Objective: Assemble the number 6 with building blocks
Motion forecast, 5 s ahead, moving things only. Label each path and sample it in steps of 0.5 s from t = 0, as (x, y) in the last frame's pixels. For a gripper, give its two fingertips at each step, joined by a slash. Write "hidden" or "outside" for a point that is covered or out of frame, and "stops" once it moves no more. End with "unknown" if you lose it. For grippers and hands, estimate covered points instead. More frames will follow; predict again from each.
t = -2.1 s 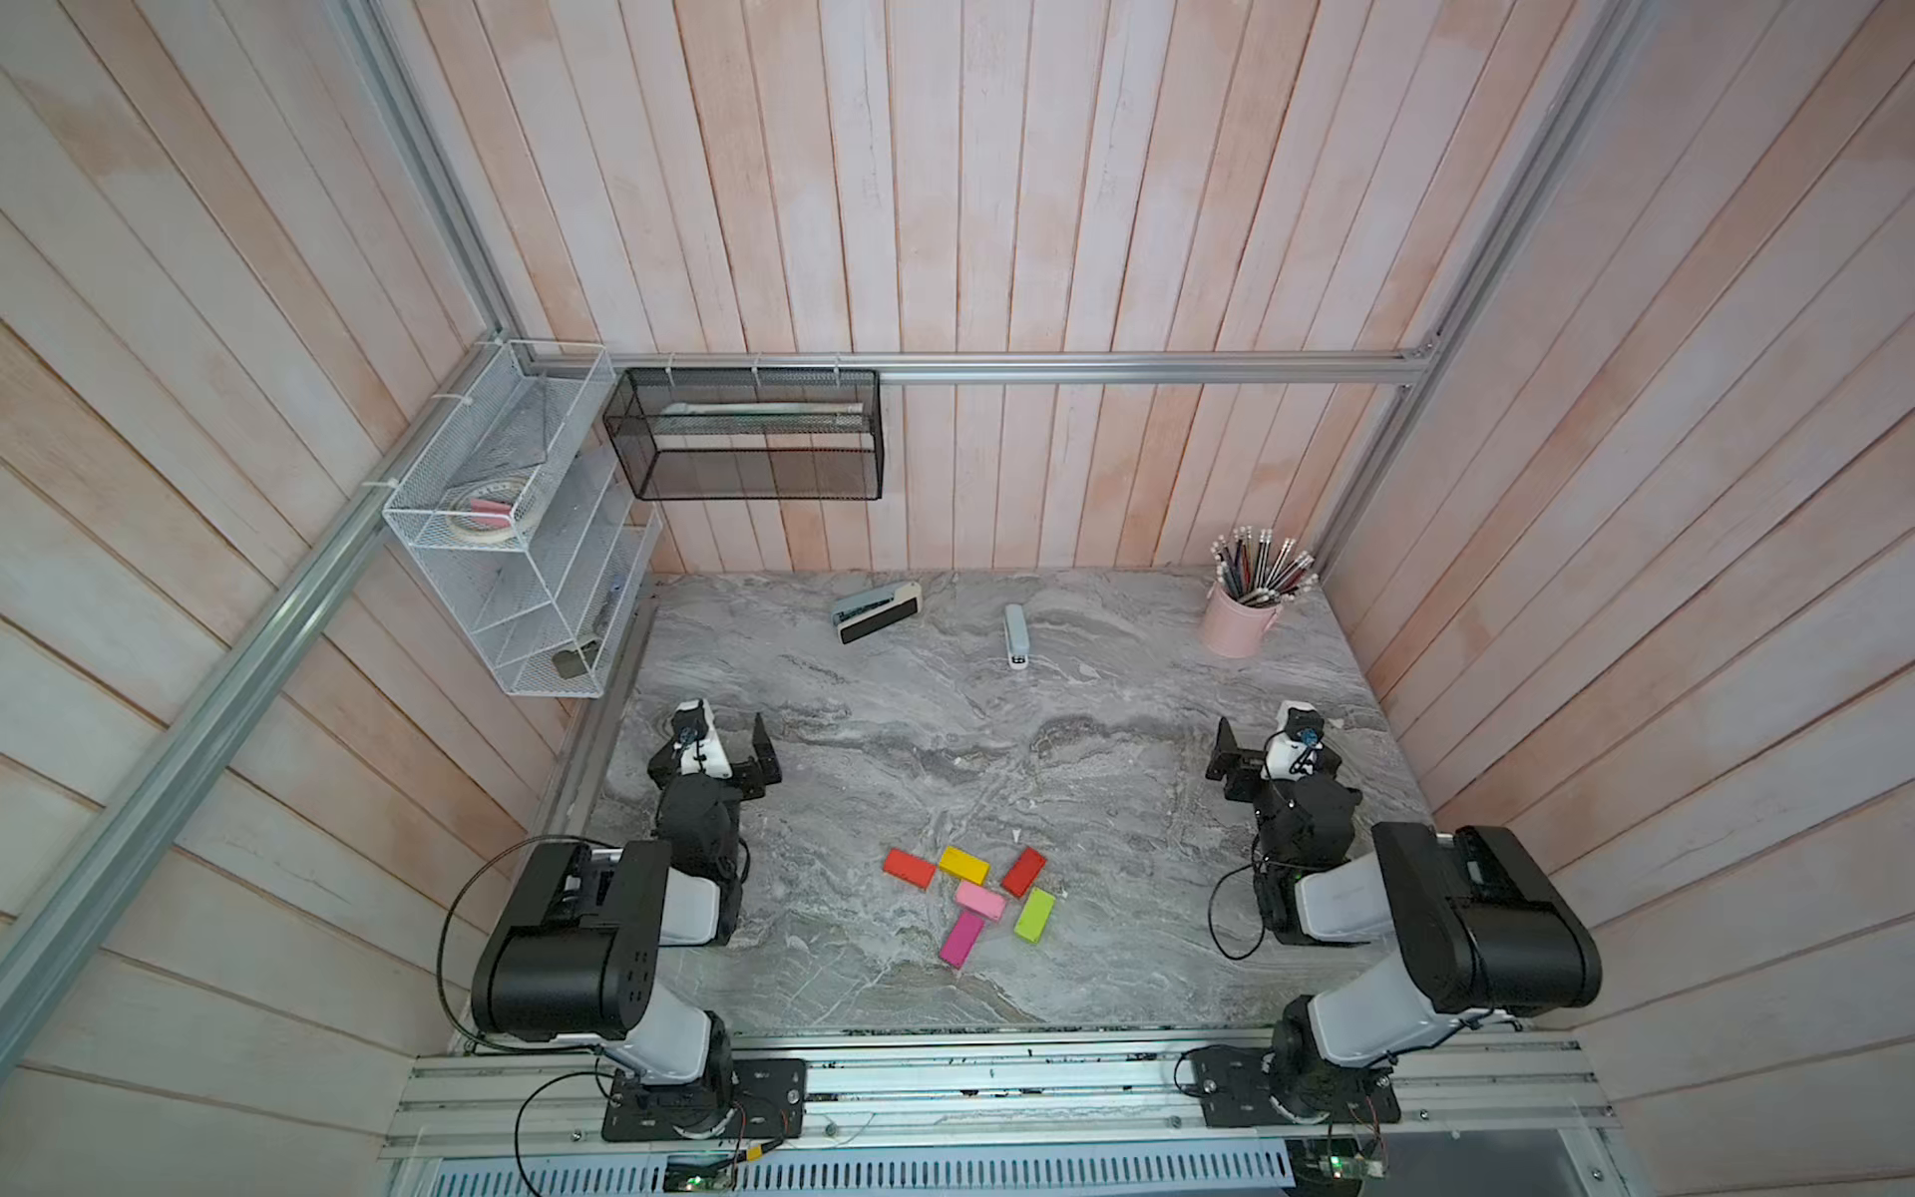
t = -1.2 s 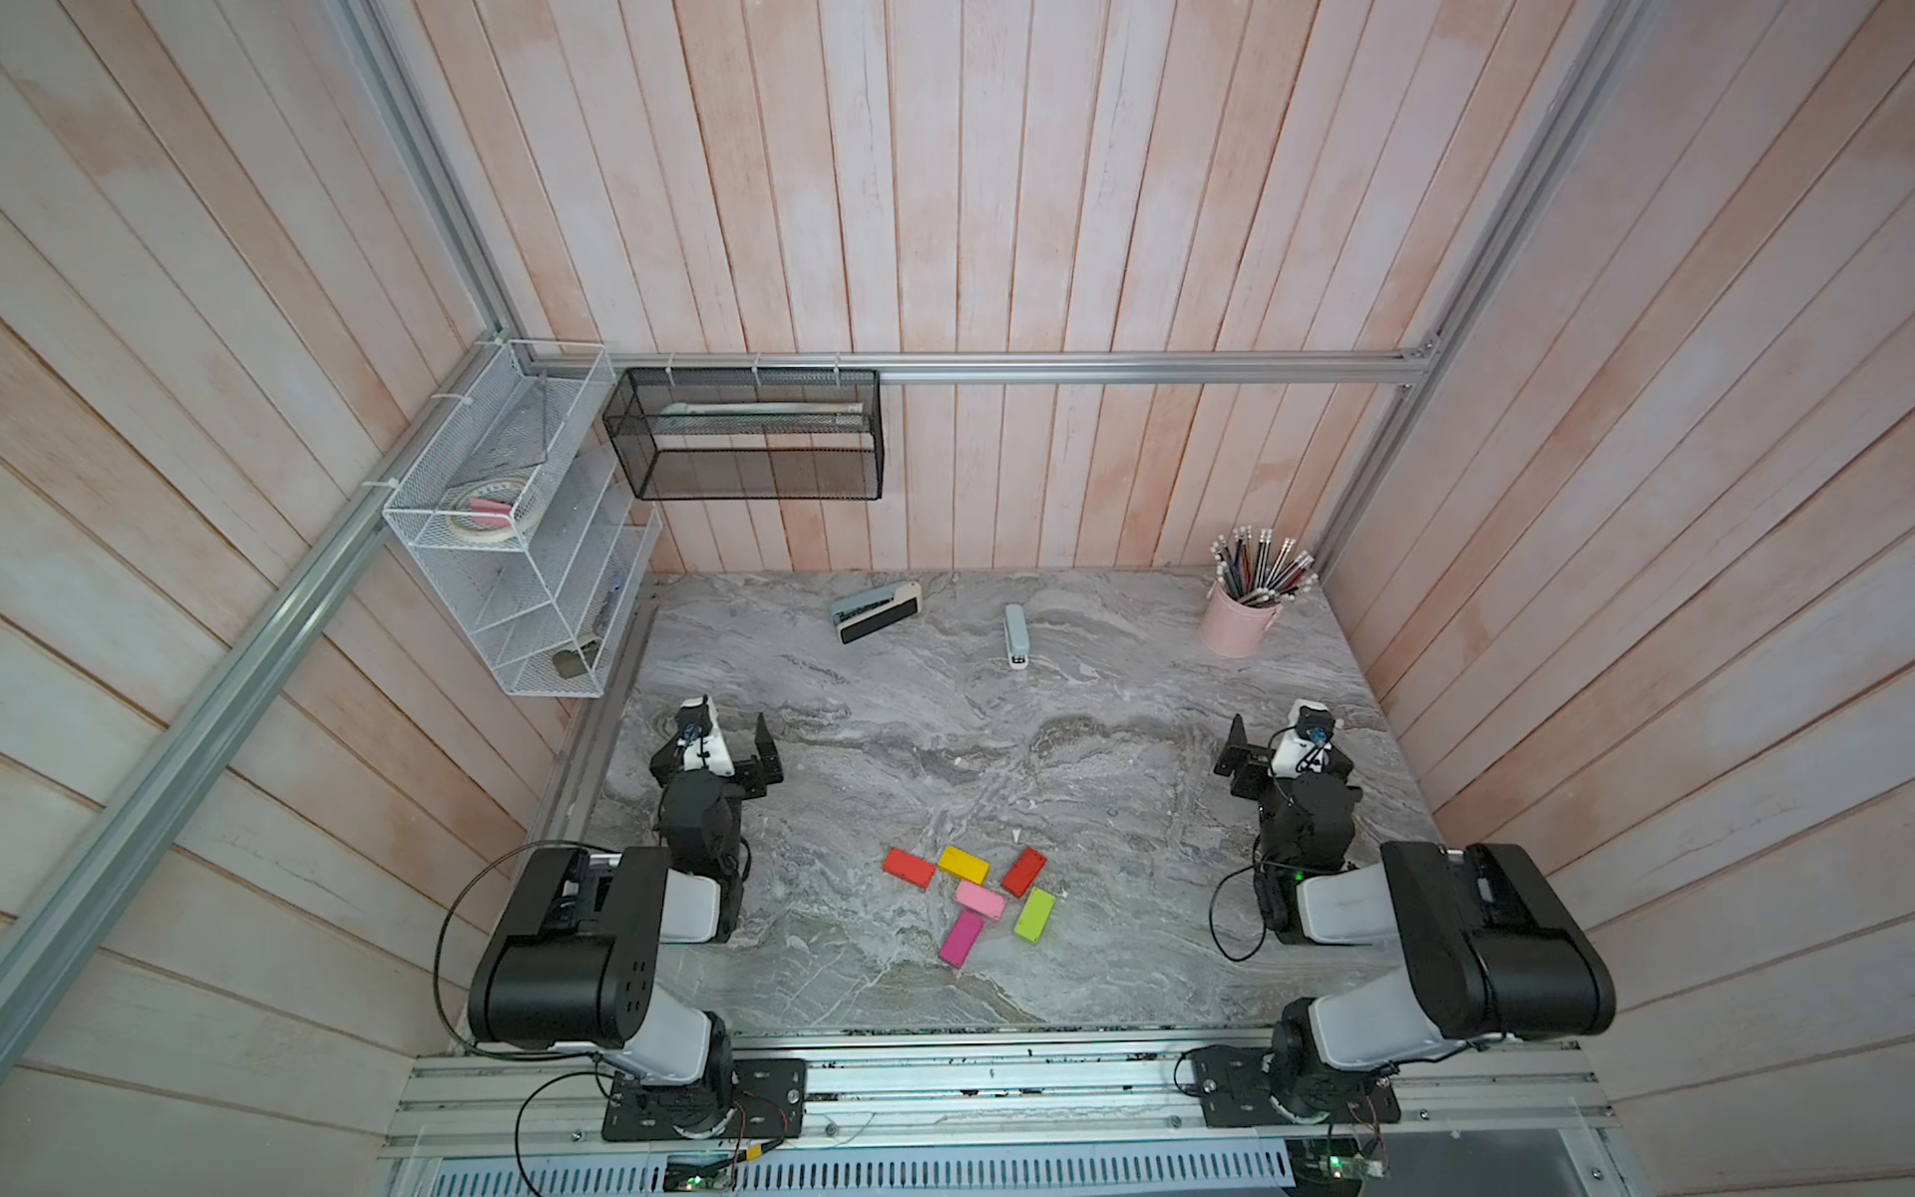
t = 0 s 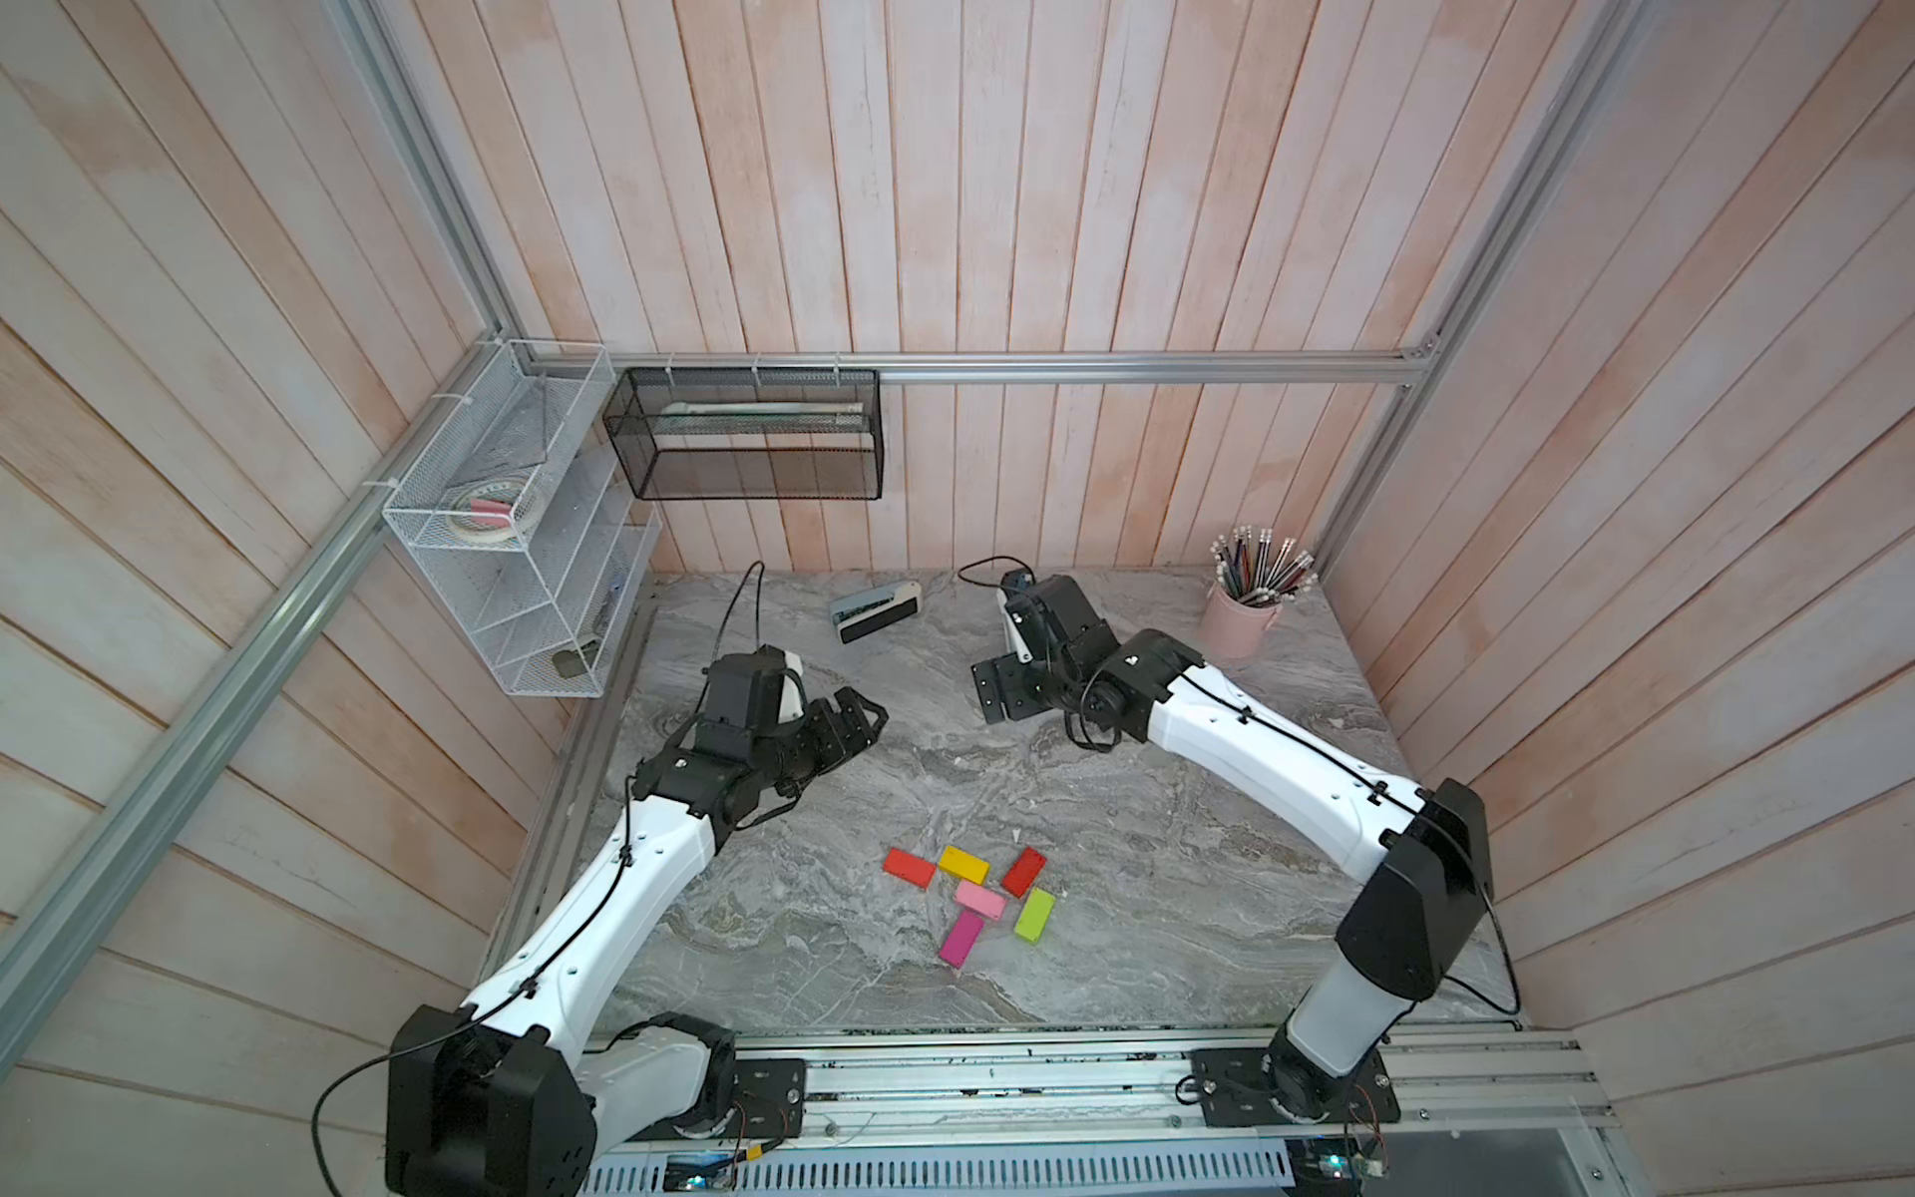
red block: (1023, 871) (1023, 871) hidden hidden hidden hidden hidden (1026, 741) (1026, 757) hidden hidden
robot's left gripper: (831, 753)/(884, 716) (801, 788)/(868, 752) (800, 806)/(866, 766) (799, 815)/(865, 775) (800, 816)/(867, 775) (800, 815)/(867, 775) stops
robot's right gripper: (983, 683)/(1054, 661) (1006, 822)/(1073, 796) (1015, 885)/(1070, 849) (1008, 900)/(1059, 861) (1006, 883)/(1042, 853) (1015, 822)/(1054, 804) (999, 707)/(1041, 705) (1001, 744)/(1042, 742) (999, 757)/(1046, 756) (979, 713)/(1046, 712) (965, 881)/(1013, 855)

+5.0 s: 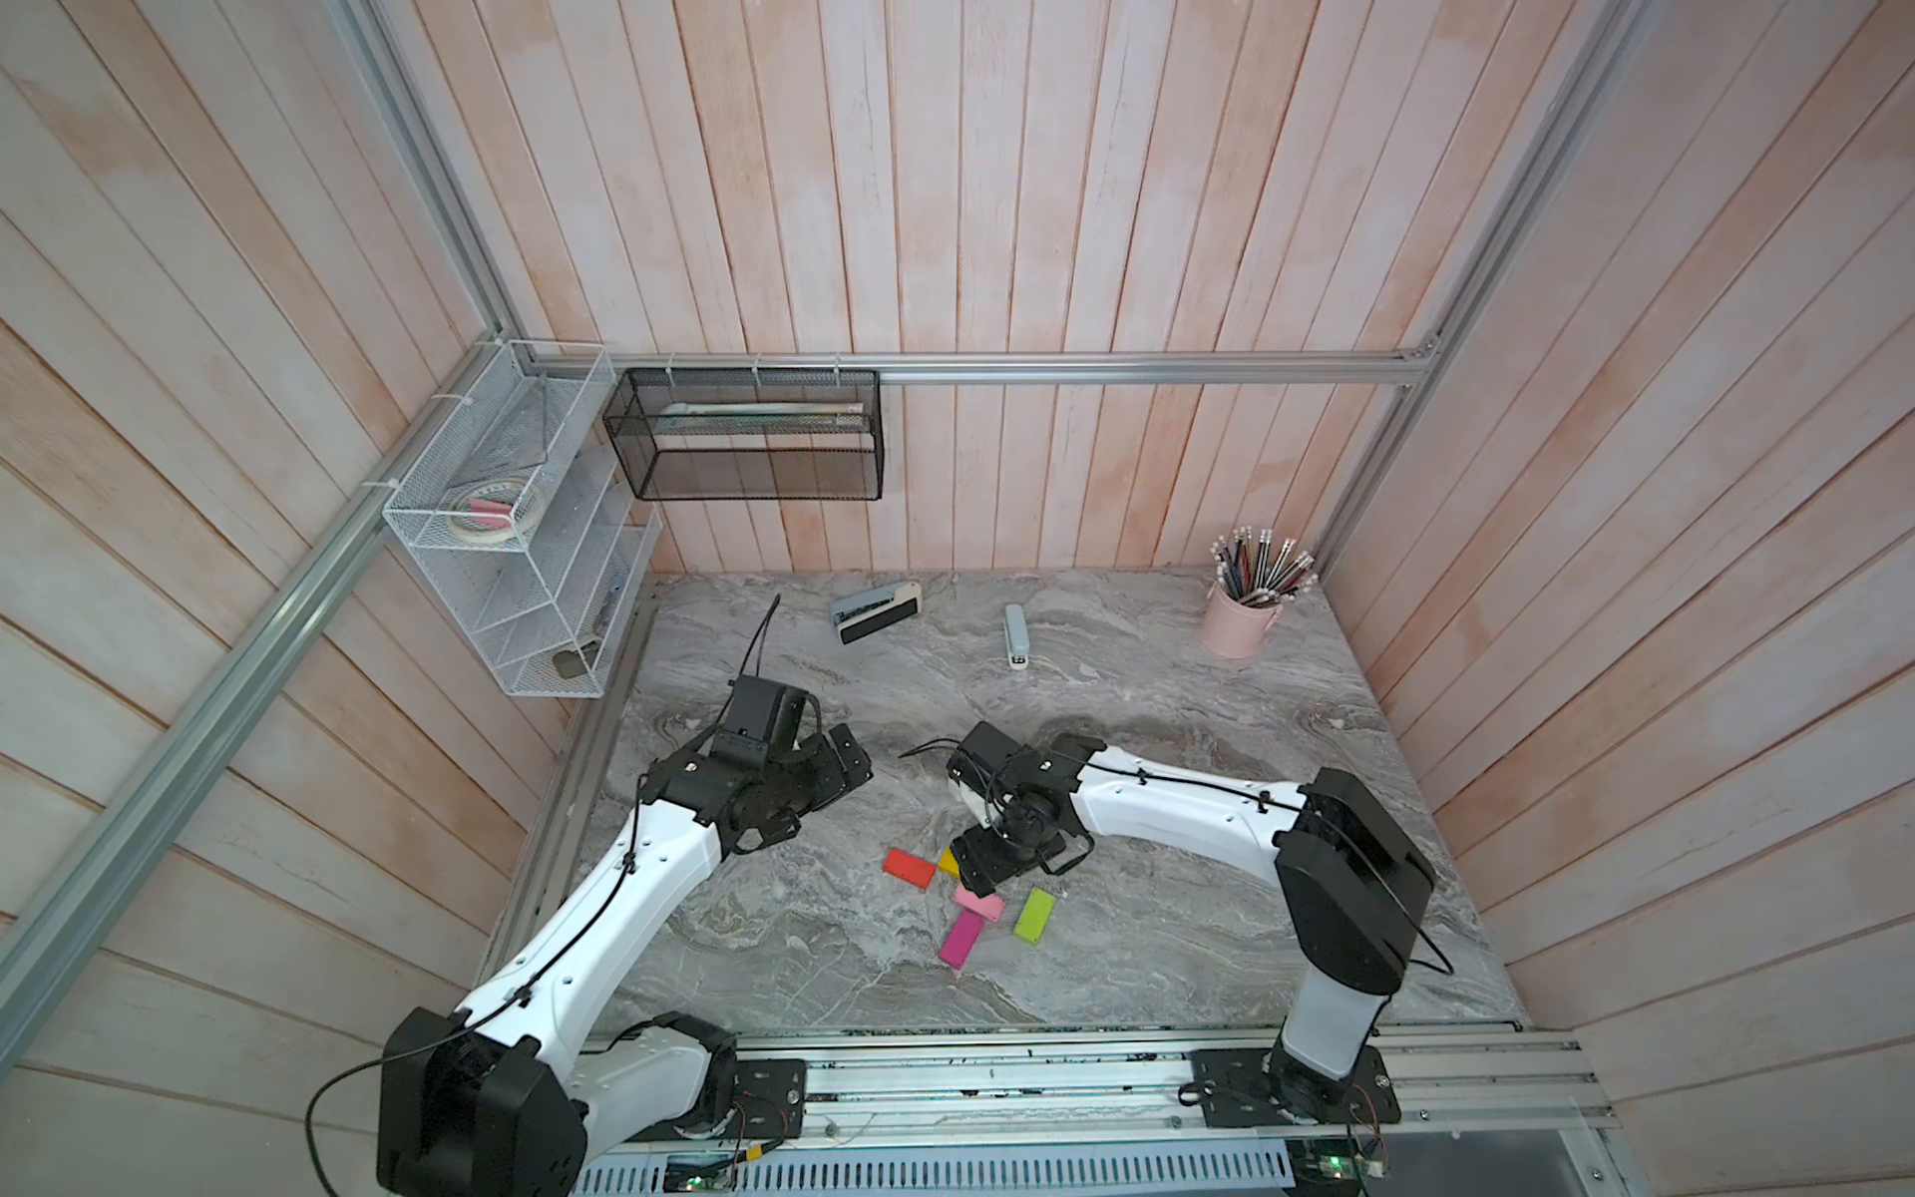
yellow block: (963, 865) hidden hidden hidden hidden hidden hidden hidden (994, 777) stops
robot's right gripper: (965, 882)/(1012, 856) (949, 883)/(993, 853) (949, 879)/(989, 851) (959, 879)/(989, 859) (970, 879)/(989, 866) (954, 786)/(977, 781) (961, 782)/(984, 780) (973, 785)/(995, 785) stops

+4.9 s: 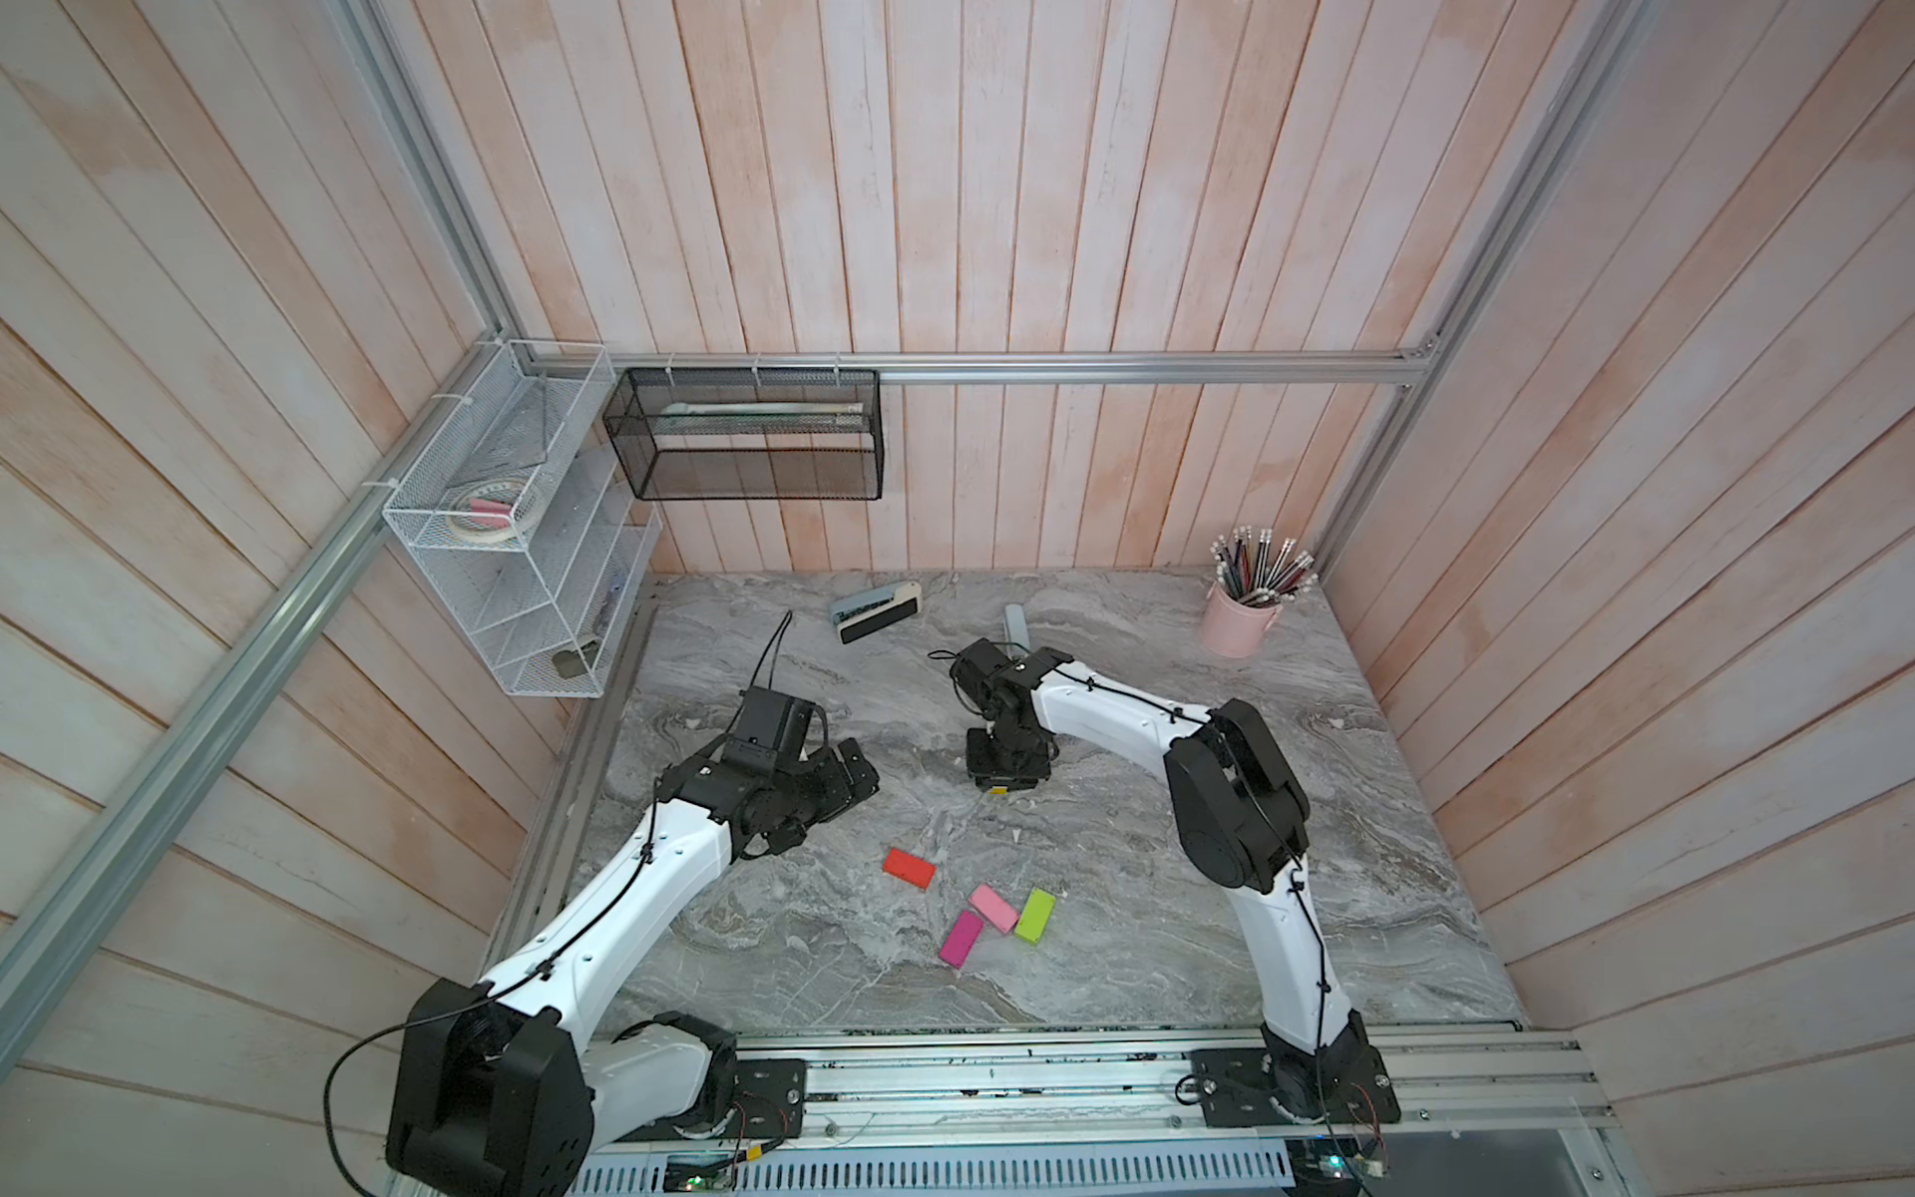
orange-red block: (907, 868) (907, 868) (907, 868) (907, 868) (907, 868) (907, 868) (907, 868) (907, 868) hidden hidden (999, 820)
robot's left gripper: (813, 817)/(876, 776) (812, 817)/(876, 776) (803, 816)/(866, 773) (750, 839)/(796, 776) (743, 852)/(784, 784) (752, 867)/(791, 798) stops
robot's right gripper: (983, 788)/(1005, 789) (965, 783)/(1011, 787) (924, 822)/(974, 807) (930, 895)/(971, 863) (910, 883)/(944, 851) (912, 880)/(939, 854) (910, 890)/(936, 863) (912, 893)/(937, 865) (912, 878)/(925, 862) (960, 857)/(980, 849) (983, 837)/(1005, 837)

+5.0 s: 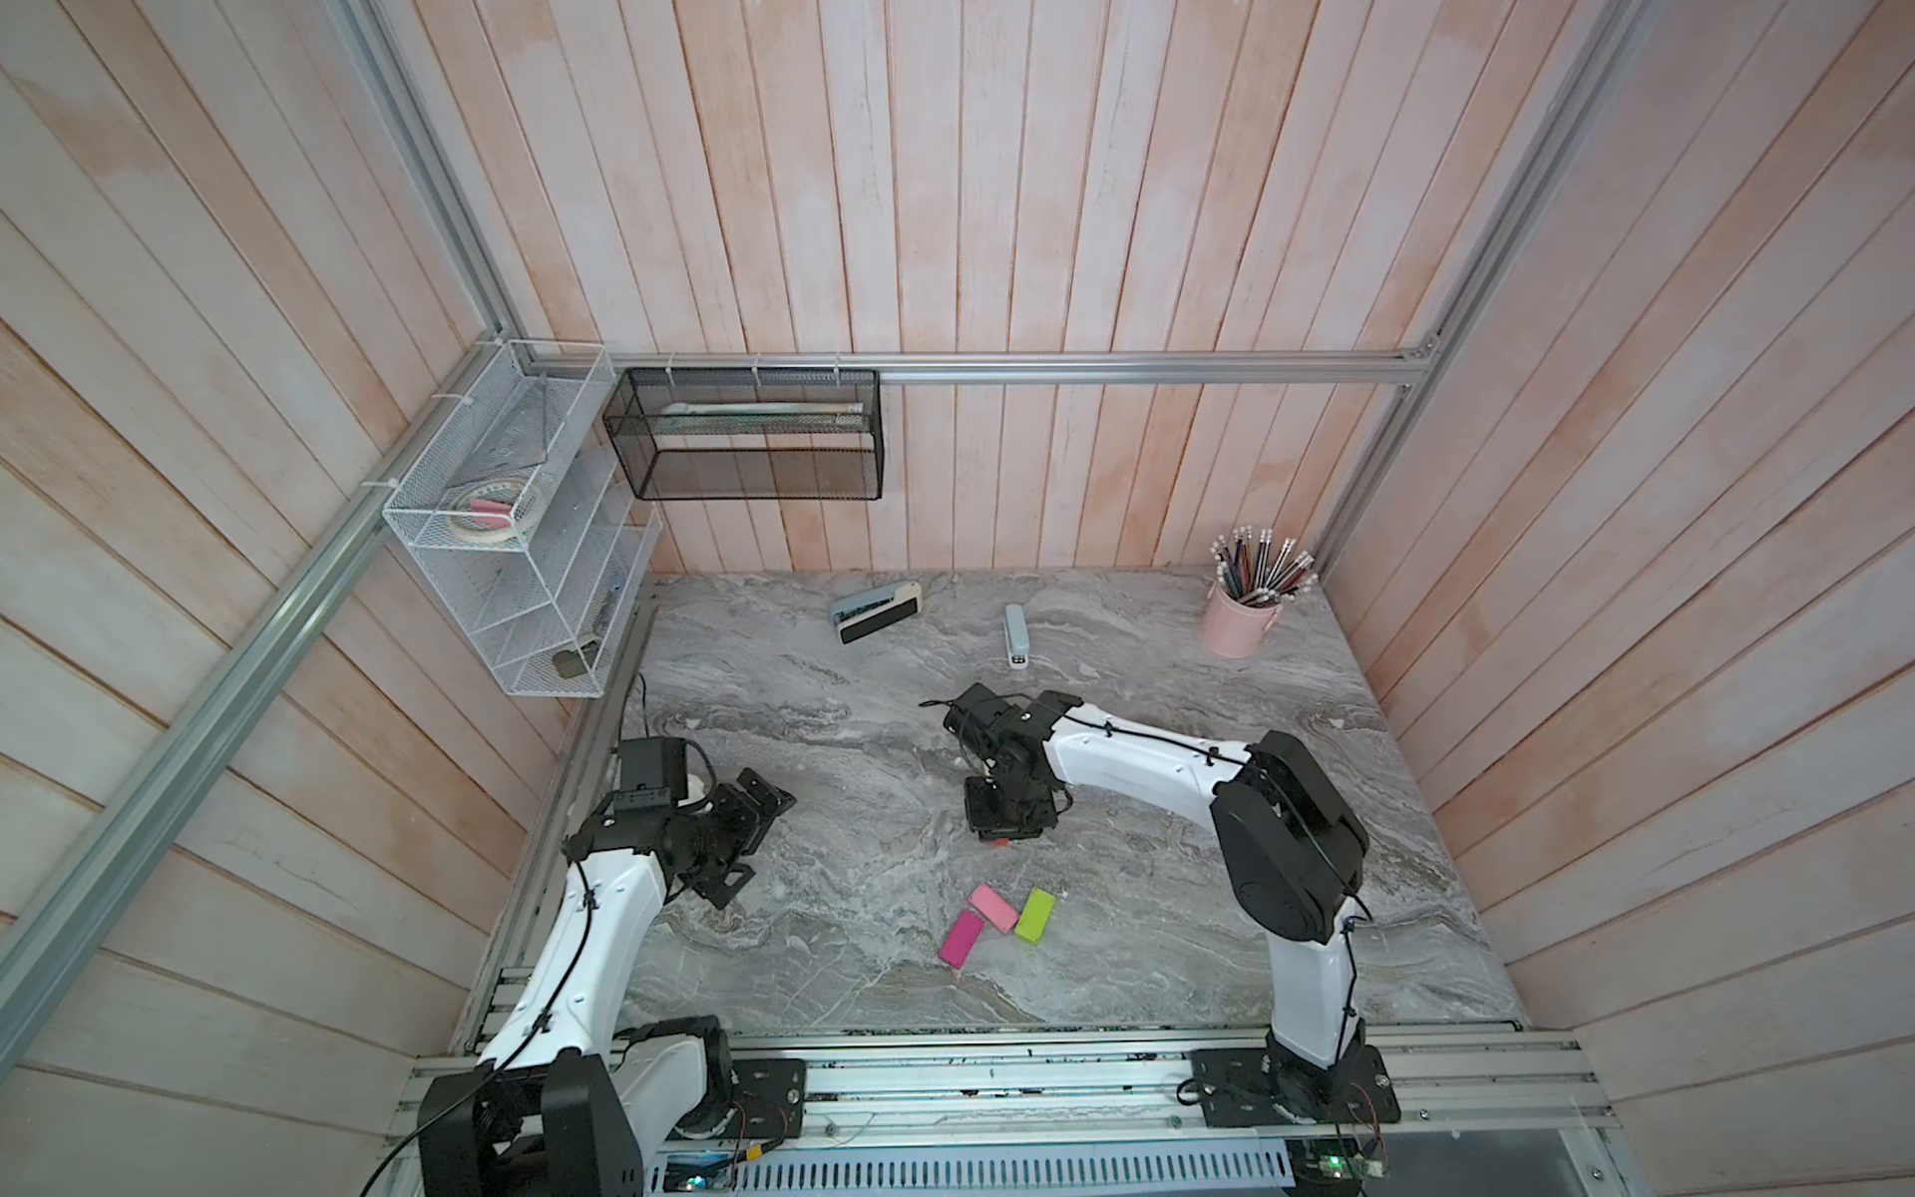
robot's right gripper: (983, 837)/(1005, 837) (985, 835)/(1006, 836) (989, 829)/(1011, 830) (989, 828)/(1010, 829) (988, 824)/(1009, 824) (966, 820)/(1018, 821) (997, 770)/(1061, 773) (1025, 815)/(1084, 824) (1013, 886)/(1071, 870) (1016, 942)/(1067, 905) (1016, 942)/(1065, 903)

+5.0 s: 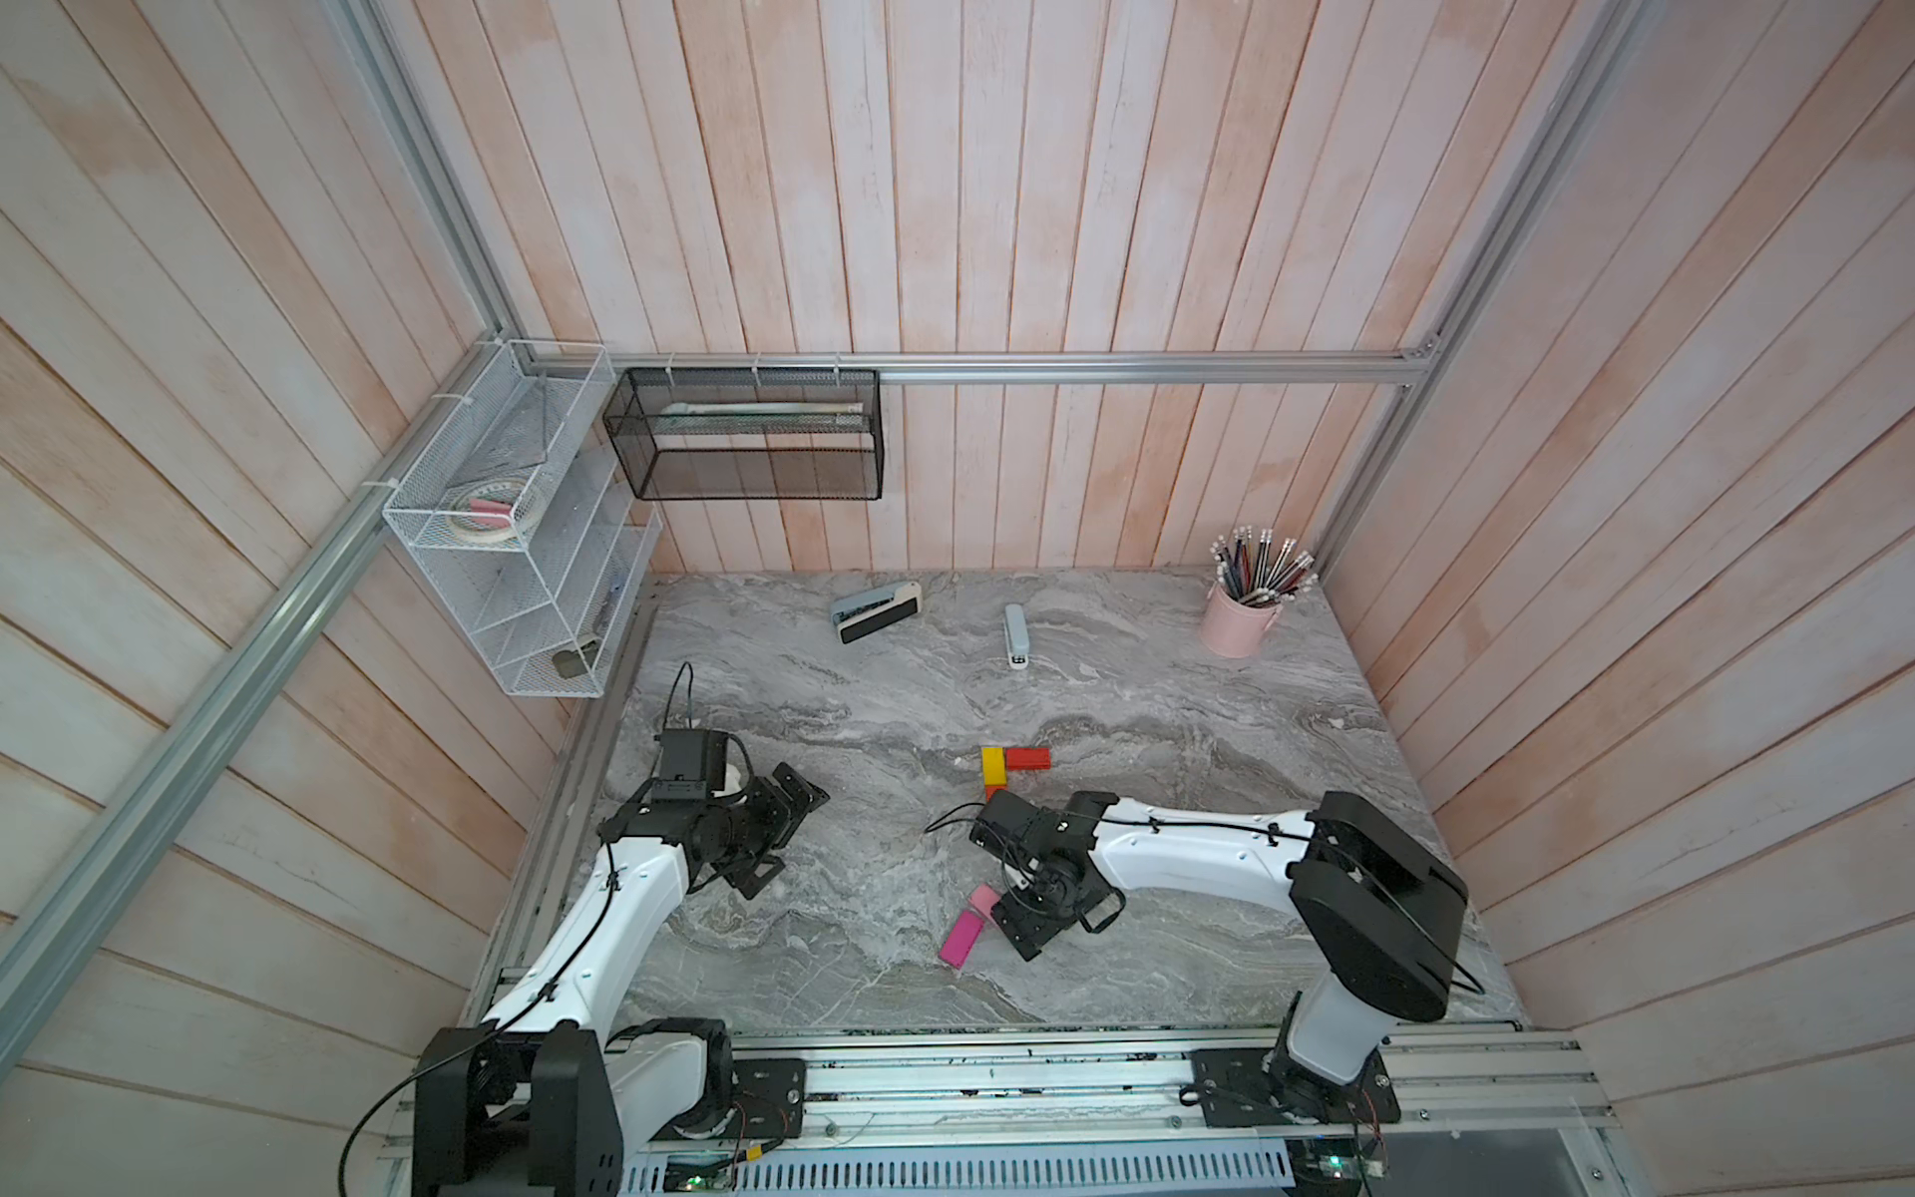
lime green block: hidden hidden hidden (1047, 877) hidden hidden hidden (1026, 850) stops
robot's right gripper: (1016, 941)/(1064, 903) (1018, 935)/(1059, 904) (1035, 893)/(1083, 880) (1028, 885)/(1084, 879) (1034, 893)/(1093, 875) (1045, 897)/(1090, 877) (1032, 877)/(1077, 862) (1001, 861)/(1049, 857) stops

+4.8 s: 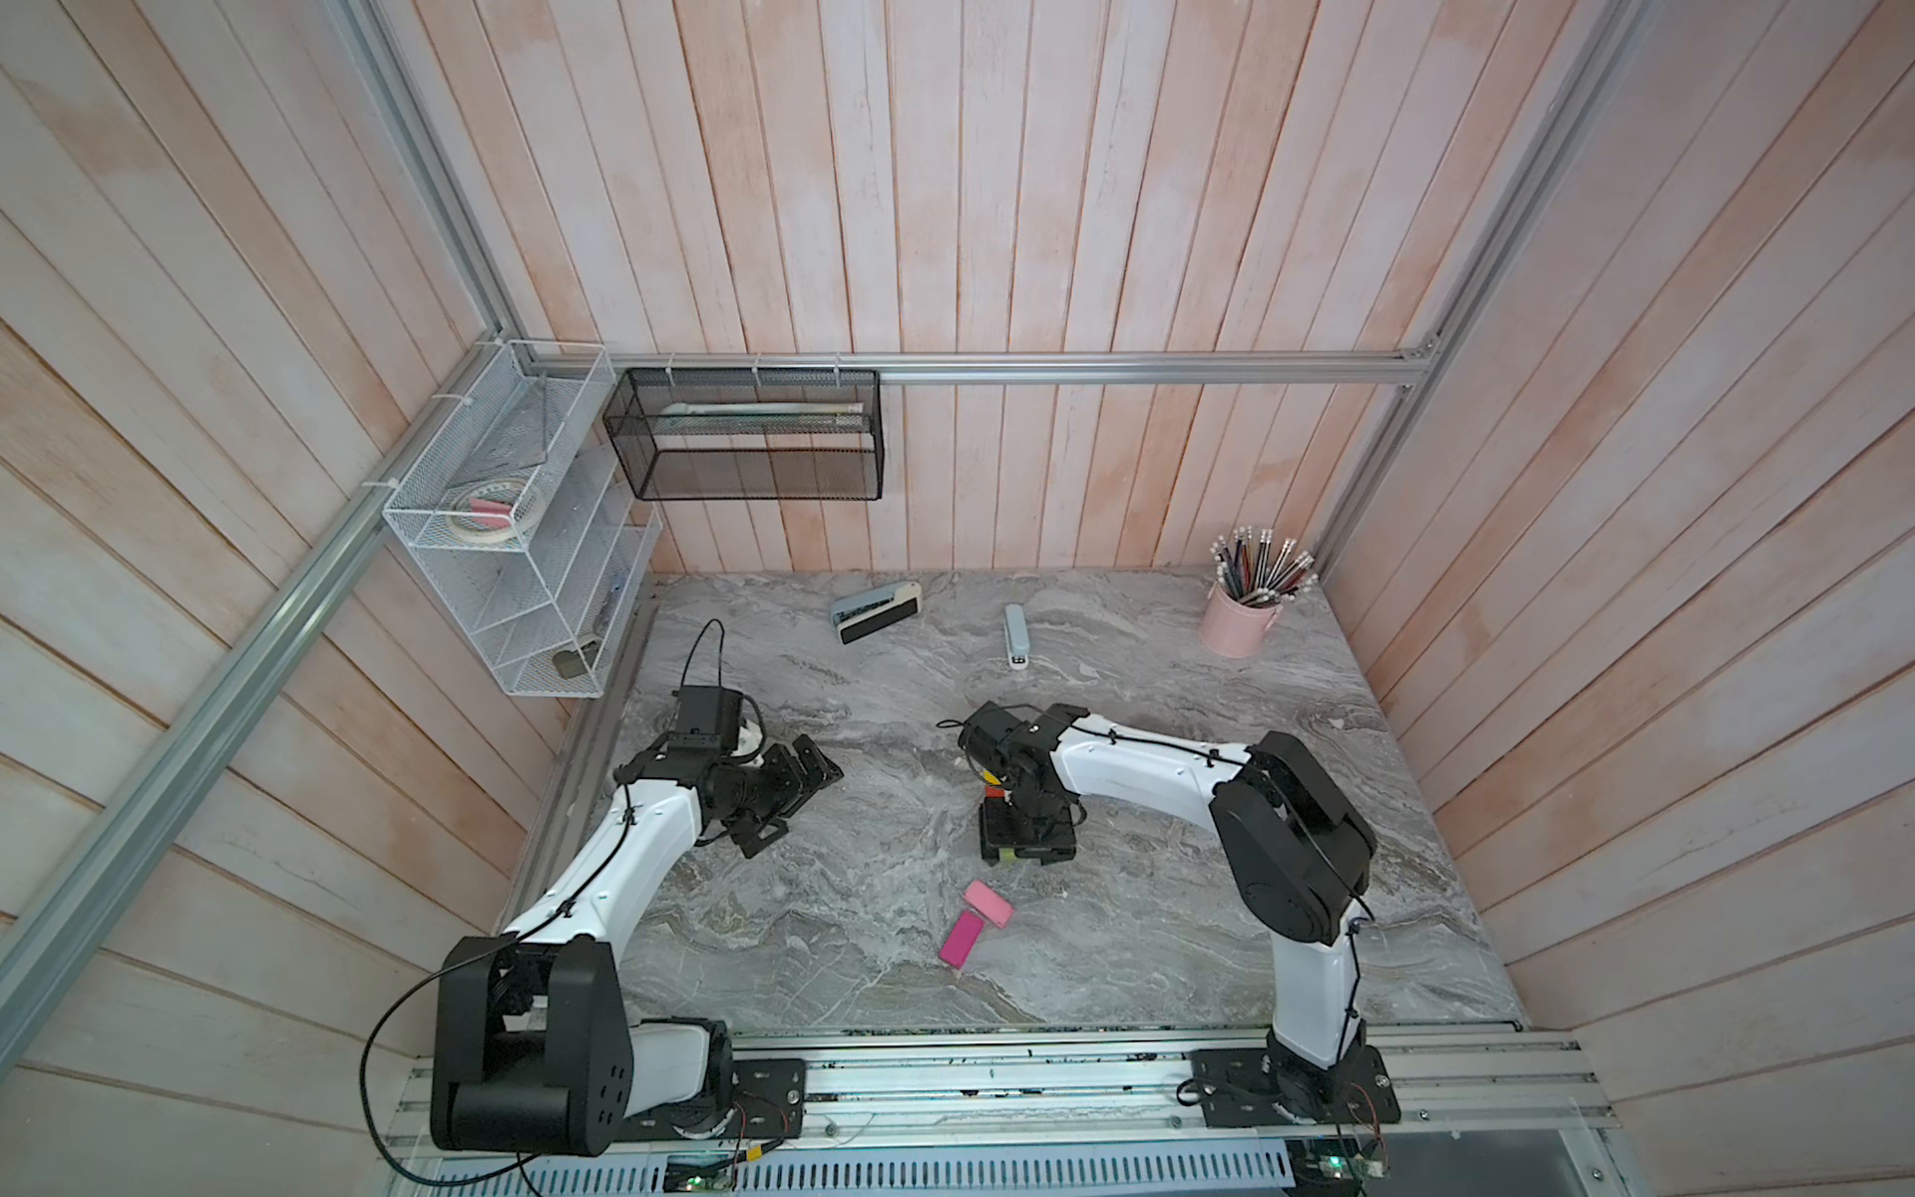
robot's right gripper: (991, 862)/(1040, 862) (989, 858)/(1038, 859) (986, 857)/(1039, 859) (980, 858)/(1046, 862) (970, 877)/(1041, 878) (962, 889)/(1024, 888) (951, 900)/(1007, 895) (966, 910)/(1012, 905) (967, 906)/(1011, 900) (972, 890)/(1009, 885) (979, 883)/(1001, 880)

